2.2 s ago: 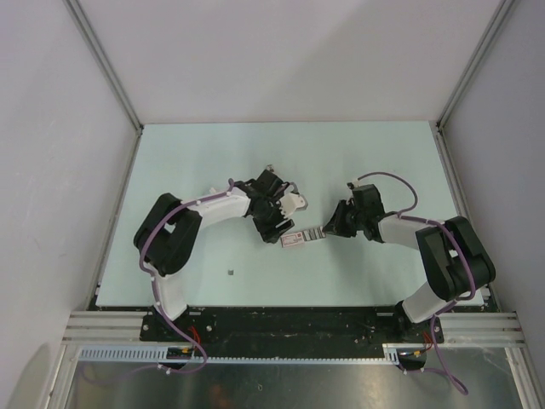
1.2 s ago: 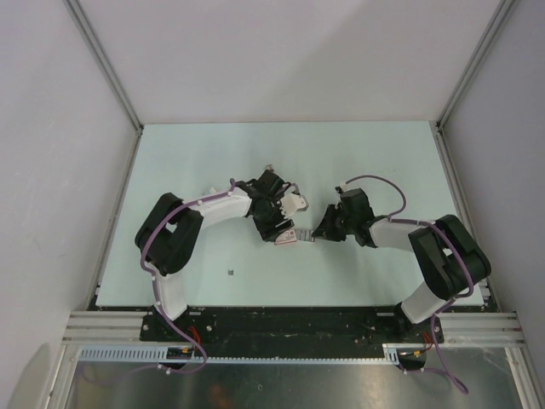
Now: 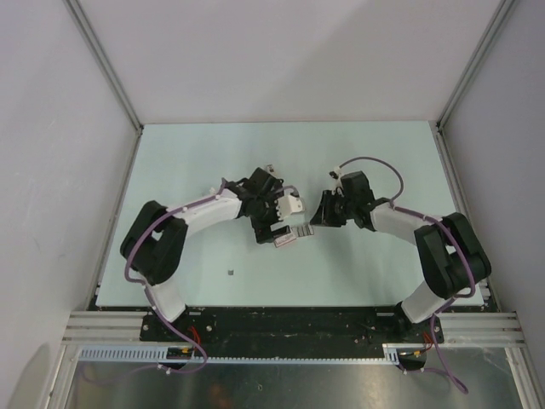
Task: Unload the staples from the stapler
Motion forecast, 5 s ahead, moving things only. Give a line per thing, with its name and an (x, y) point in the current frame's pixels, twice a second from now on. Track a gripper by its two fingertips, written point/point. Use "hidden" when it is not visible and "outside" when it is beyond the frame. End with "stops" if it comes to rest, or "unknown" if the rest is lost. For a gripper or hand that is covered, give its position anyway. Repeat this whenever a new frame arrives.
red and white staple box: (294, 235) (293, 235) (294, 236) (297, 240) (300, 244) (301, 244) (300, 242) stops
robot's left gripper: (267, 216)/(273, 240) (267, 221)/(274, 245) (270, 225)/(276, 249) (275, 230)/(280, 254) (283, 230)/(290, 254) (286, 236)/(292, 261) (284, 233)/(288, 258) (272, 222)/(282, 246) (279, 230)/(286, 254) (278, 228)/(284, 250) (278, 230)/(282, 250)
robot's right gripper: (311, 222)/(315, 223) (291, 211)/(294, 211) (289, 222)/(292, 222) (292, 231)/(294, 231) (296, 229)/(298, 229) (297, 229)/(299, 229) (297, 229)/(298, 229) (297, 229)/(298, 229) (299, 229)/(300, 229) (295, 232)/(296, 232) (295, 232)/(304, 232)

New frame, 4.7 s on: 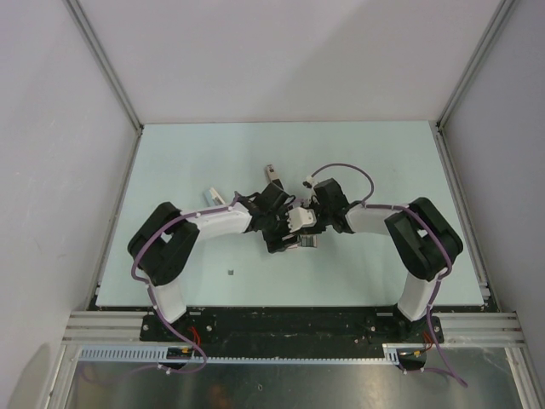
robot's left gripper: (279, 229)/(284, 249) (275, 231)/(278, 253) (276, 226)/(279, 248) (269, 217)/(275, 239) (270, 218)/(276, 239) (272, 215)/(278, 237) (269, 215)/(275, 236) (271, 215)/(277, 235) (272, 217)/(276, 237) (276, 219)/(277, 239) (278, 227)/(277, 247)
robot's right gripper: (294, 233)/(295, 233) (301, 232)/(316, 232) (300, 233)/(313, 232) (295, 242)/(304, 241) (294, 245)/(302, 242) (292, 248)/(300, 245) (302, 259)/(313, 255) (308, 259)/(308, 259) (303, 255)/(303, 255) (305, 252)/(305, 252) (306, 244)/(306, 244)

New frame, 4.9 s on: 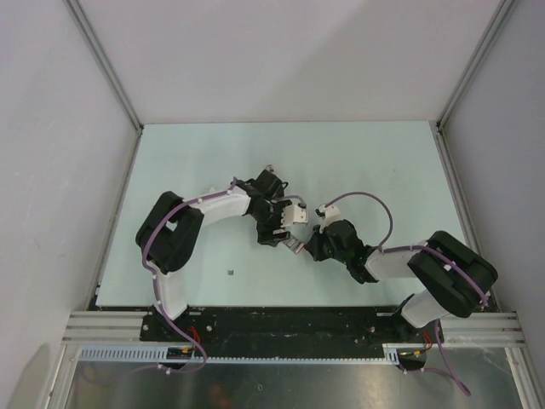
red and white staple box: (290, 242) (288, 240) (287, 239) (285, 239) (282, 239) (279, 239) (279, 239) (279, 240) (280, 242) (280, 242) hidden
robot's left gripper: (278, 226)/(276, 246) (267, 217)/(270, 240) (261, 221)/(267, 234) (268, 226)/(275, 232) (268, 225)/(273, 231) (269, 222)/(274, 228) (268, 221)/(274, 229) (261, 212)/(266, 232) (263, 216)/(265, 239) (264, 213)/(267, 236) (268, 219)/(269, 242)
robot's right gripper: (306, 245)/(306, 245) (307, 243)/(307, 243) (307, 243)/(307, 243) (306, 243)/(306, 243) (299, 242)/(312, 237) (280, 247)/(296, 236) (279, 246)/(293, 234) (279, 248)/(292, 237) (281, 248)/(290, 240) stops

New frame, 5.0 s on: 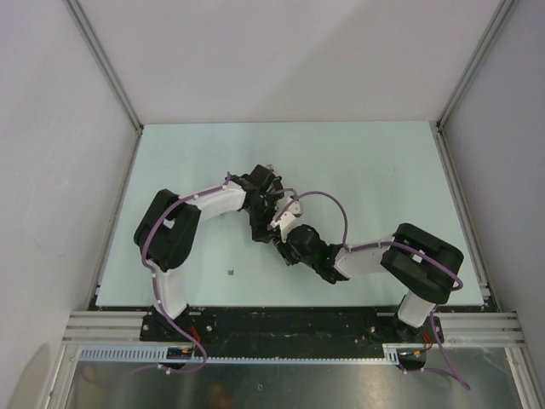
red and white staple box: hidden hidden (278, 252) (281, 248) (282, 247) (281, 247) (280, 246) (279, 243) stops
robot's left gripper: (268, 219)/(269, 242) (267, 221)/(269, 244) (268, 222)/(269, 245) (267, 223)/(268, 246) (267, 222)/(268, 244) (267, 223)/(268, 244) (265, 229)/(266, 250) (265, 230)/(265, 251) (267, 234)/(266, 255) (268, 236)/(267, 257) (258, 237)/(261, 259)
robot's right gripper: (280, 249)/(288, 242) (279, 247)/(287, 240) (274, 249)/(286, 240) (295, 242)/(307, 235) (308, 263)/(308, 263) (293, 261)/(293, 261) (291, 254)/(291, 254) (290, 250)/(290, 250) (289, 245)/(289, 245) (289, 243)/(289, 243) (295, 239)/(305, 236)

